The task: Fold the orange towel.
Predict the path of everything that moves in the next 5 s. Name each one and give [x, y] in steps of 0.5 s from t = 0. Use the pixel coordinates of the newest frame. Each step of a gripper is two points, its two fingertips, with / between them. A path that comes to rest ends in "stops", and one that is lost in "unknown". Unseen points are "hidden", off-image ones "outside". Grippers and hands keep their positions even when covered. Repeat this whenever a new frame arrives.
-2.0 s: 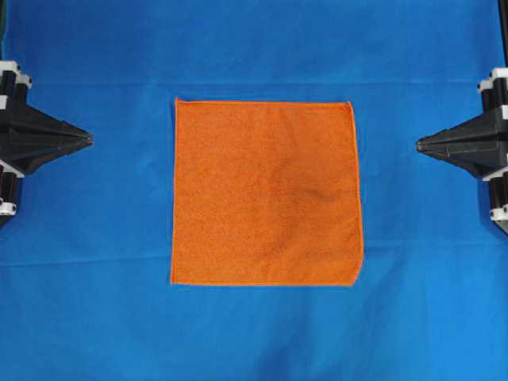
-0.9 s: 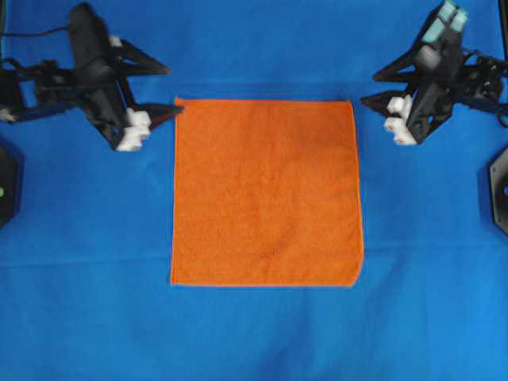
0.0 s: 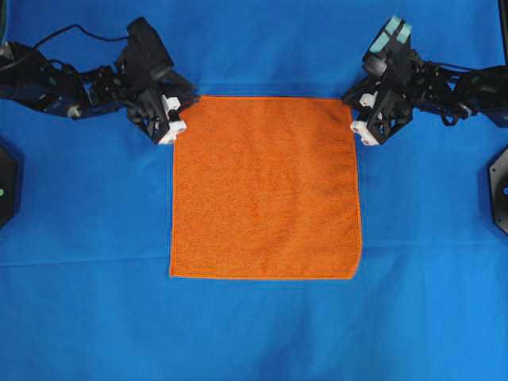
orange towel: [266, 188] [266, 188] [266, 186] [267, 197] [267, 210] [266, 219] [266, 227] stops
robot's left gripper: [192, 90]/[199, 102] [197, 101]/[199, 104] [196, 91]/[197, 95] [200, 118]/[201, 122] [198, 190]/[199, 194] [191, 259]/[191, 264] [192, 269]/[192, 273] [193, 249]/[190, 288] [189, 201]/[189, 239] [190, 178]/[192, 214] [187, 178]/[190, 201]
robot's right gripper: [341, 107]/[352, 91] [343, 108]/[349, 97] [348, 94]/[355, 83] [351, 112]/[357, 100] [351, 192]/[354, 179] [359, 255]/[360, 241] [357, 269]/[357, 254] [354, 285]/[356, 240] [350, 237]/[357, 191] [348, 209]/[359, 166] [346, 206]/[358, 167]

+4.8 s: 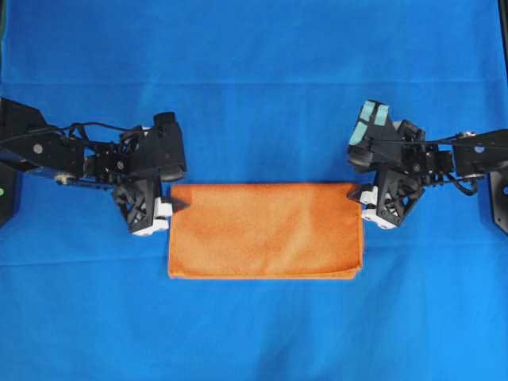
orange towel: [266, 231] [266, 229] [269, 218] [273, 207] [275, 194] [299, 176] [305, 166] [306, 161] [351, 164] [327, 174] [299, 172]
robot's left gripper: [186, 175]/[190, 208] [187, 182]/[189, 197] [187, 191]/[187, 196] [186, 181]/[187, 186] [185, 173]/[186, 178] [214, 205]/[213, 210] [301, 242]/[299, 248] [321, 246]/[320, 251] [383, 256]/[382, 262] [338, 254]/[337, 259] [275, 254]/[274, 259]
robot's right gripper: [346, 205]/[358, 165] [347, 204]/[357, 171] [350, 200]/[353, 186] [365, 182]/[369, 166] [375, 179]/[378, 162] [363, 133]/[369, 117] [319, 65]/[326, 49] [297, 55]/[305, 39] [343, 60]/[350, 44] [303, 76]/[309, 61] [275, 75]/[280, 60]

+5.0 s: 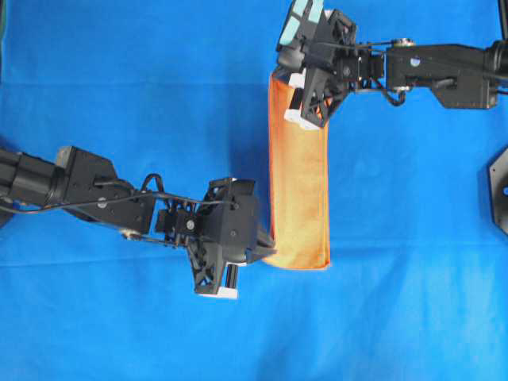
orange towel: [298, 172] [298, 170] [290, 169] [285, 171] [282, 171] [282, 171] [282, 171] [282, 171] [282, 171] [282, 165] [282, 172]
robot's left gripper: [275, 254]/[274, 259] [275, 251]/[273, 265] [269, 248]/[262, 286] [224, 229]/[216, 270] [172, 152]/[169, 195] [160, 150]/[157, 191] [190, 124]/[192, 165] [224, 61]/[236, 94] [240, 62]/[253, 91] [247, 74]/[248, 77] [245, 69]/[247, 72]
robot's right gripper: [275, 75]/[280, 60] [270, 79]/[275, 64] [266, 92]/[282, 47] [307, 99]/[323, 51] [377, 142]/[387, 90] [380, 152]/[389, 101] [366, 122]/[381, 73] [326, 92]/[345, 53] [308, 108]/[326, 74] [315, 97]/[322, 85] [315, 94]/[322, 83]

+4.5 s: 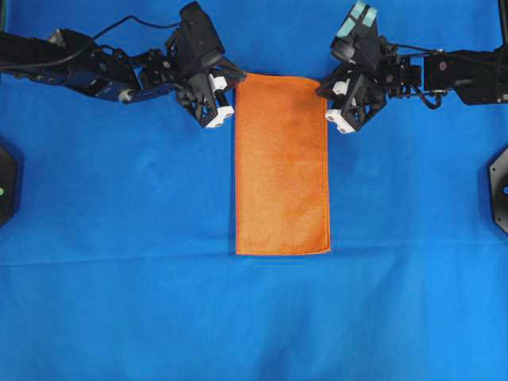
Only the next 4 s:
orange towel: [282, 165] [281, 172] [281, 179] [281, 188] [282, 202] [282, 206] stops
robot's left gripper: [247, 74]/[248, 77] [245, 69]/[247, 72] [253, 66]/[254, 70] [244, 137]/[245, 141] [236, 216]/[235, 220] [236, 221]/[235, 226] [238, 213]/[233, 245] [218, 206]/[213, 237] [141, 179]/[133, 215]
robot's right gripper: [315, 97]/[322, 85] [315, 94]/[322, 82] [317, 93]/[324, 80] [323, 153]/[328, 139] [327, 217]/[330, 202] [326, 233]/[328, 218] [321, 257]/[326, 212] [332, 257]/[334, 211] [398, 218]/[395, 163]

